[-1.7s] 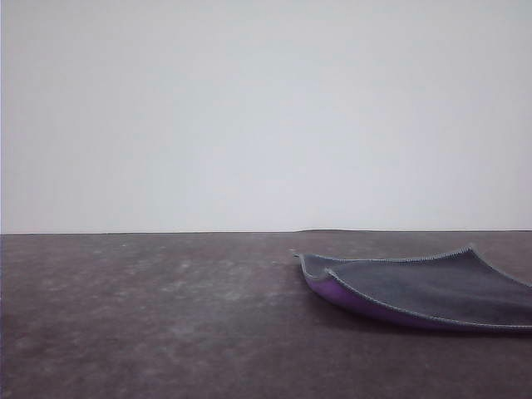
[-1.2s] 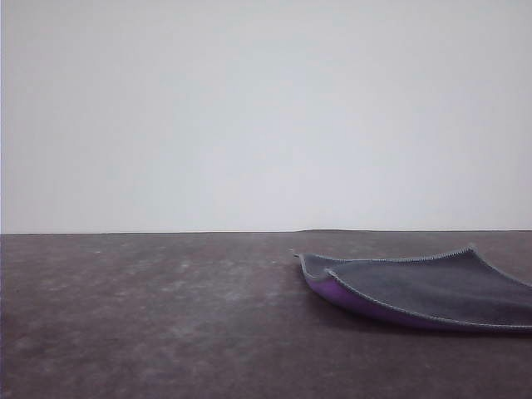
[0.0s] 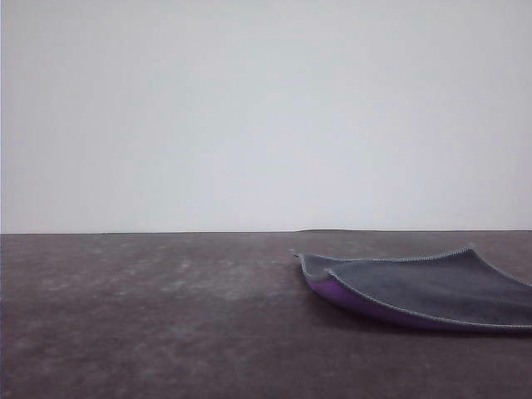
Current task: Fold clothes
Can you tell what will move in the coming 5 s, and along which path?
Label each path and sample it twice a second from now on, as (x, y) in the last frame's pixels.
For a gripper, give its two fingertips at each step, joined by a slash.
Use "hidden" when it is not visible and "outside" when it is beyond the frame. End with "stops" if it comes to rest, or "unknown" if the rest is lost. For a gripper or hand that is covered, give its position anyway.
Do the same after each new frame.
purple and grey cloth: (432, 293) (432, 293) (432, 293) (432, 293) (432, 293) (432, 293) (432, 293) (432, 293) (430, 289) (428, 285) (426, 280)
robot's left gripper: outside (57, 111)/(58, 110) (154, 176)/(155, 176) (198, 197)/(199, 196) (187, 206)/(213, 186) (223, 184)/(246, 161) (291, 236)/(313, 213) (309, 263)/(332, 240) (310, 263)/(333, 240) (322, 251)/(322, 251) (327, 229)/(327, 229)
robot's right gripper: outside outside (530, 149)/(530, 149) outside (523, 175)/outside (506, 176)/outside (476, 206)/(507, 229) (451, 236)/(479, 259) (451, 245)/(473, 263) (467, 259)/(467, 259) (480, 242)/(480, 242)

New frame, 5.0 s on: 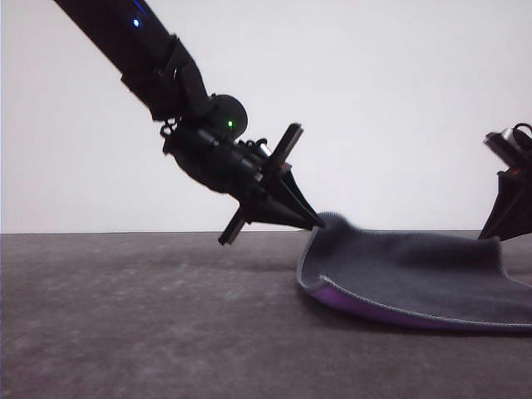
purple and grey cloth: (426, 280) (424, 277) (423, 273) (425, 276) (431, 288) (436, 298) stops
robot's left gripper: (327, 229)/(327, 229) (306, 217)/(306, 217) (321, 219)/(326, 211) (312, 228)/(330, 201) (308, 219)/(328, 189) (244, 187)/(266, 167) (195, 187)/(216, 172) (146, 146)/(171, 135) (43, 215)/(74, 203) (41, 220)/(72, 209) (43, 220)/(74, 209)
robot's right gripper: (480, 242)/(480, 242) (502, 233)/(502, 233) outside (521, 219)/outside (513, 208)/outside outside outside outside outside outside outside

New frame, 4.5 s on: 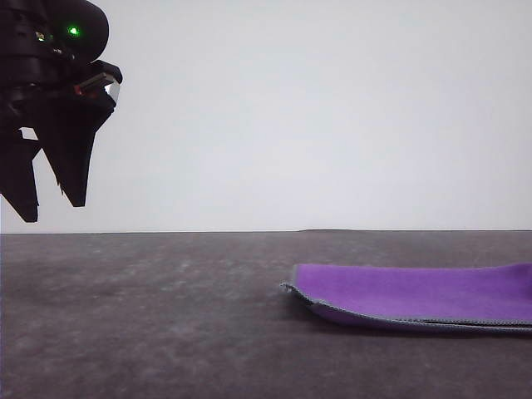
purple and grey cloth: (436, 298) (436, 298) (436, 298) (400, 293) (384, 289) (379, 289) stops
robot's left gripper: (41, 220)/(72, 209) (43, 220)/(74, 209) (44, 219)/(75, 209) (44, 219)/(75, 209) (44, 219)/(75, 209) (44, 219)/(75, 209) (45, 219)/(75, 209) (60, 217)/(89, 207) (77, 211)/(78, 211) (78, 211)/(79, 211) (88, 199)/(88, 199)
robot's right gripper: outside outside (529, 282)/(529, 282) (407, 259)/(407, 259) (321, 244)/(321, 244) (304, 238)/(330, 272) (325, 211)/(348, 246) (497, 202)/outside (521, 209)/(521, 209) stops

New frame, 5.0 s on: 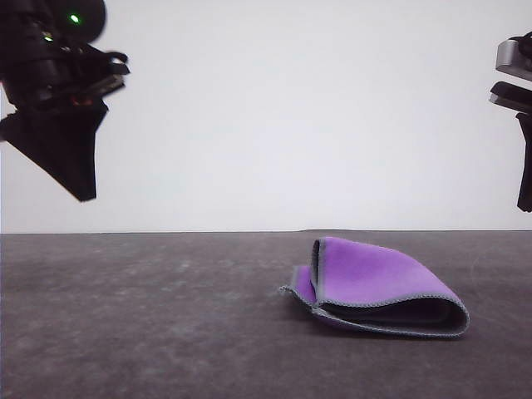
robot's left gripper: (88, 199)/(88, 199) outside outside outside outside stops
robot's right gripper: (519, 207)/(520, 207) (519, 207)/(519, 207) (519, 207)/(519, 207) (519, 207)/(519, 207) (519, 206)/(519, 206) (517, 205)/(517, 205) outside outside outside outside outside

